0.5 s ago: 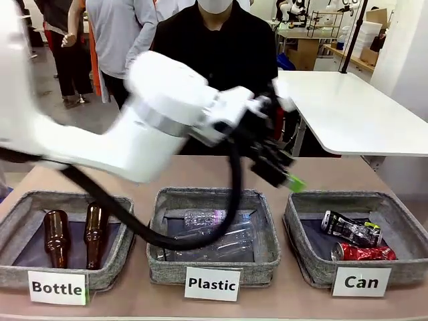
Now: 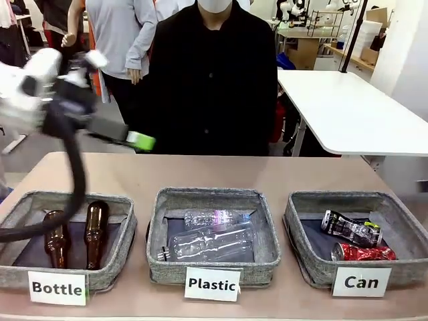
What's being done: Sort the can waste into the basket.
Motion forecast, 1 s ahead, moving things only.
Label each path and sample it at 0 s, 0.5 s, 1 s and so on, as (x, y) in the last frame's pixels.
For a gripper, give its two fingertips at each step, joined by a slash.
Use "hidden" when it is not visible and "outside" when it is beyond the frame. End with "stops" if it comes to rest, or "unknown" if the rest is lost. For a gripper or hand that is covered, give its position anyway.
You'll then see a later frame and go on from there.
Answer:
robot's left gripper: (151, 145)/(142, 145) outside/(17, 143) (10, 125)/(28, 144)
robot's right gripper: (418, 187)/outside (336, 178)/(351, 161) (335, 180)/(350, 162)

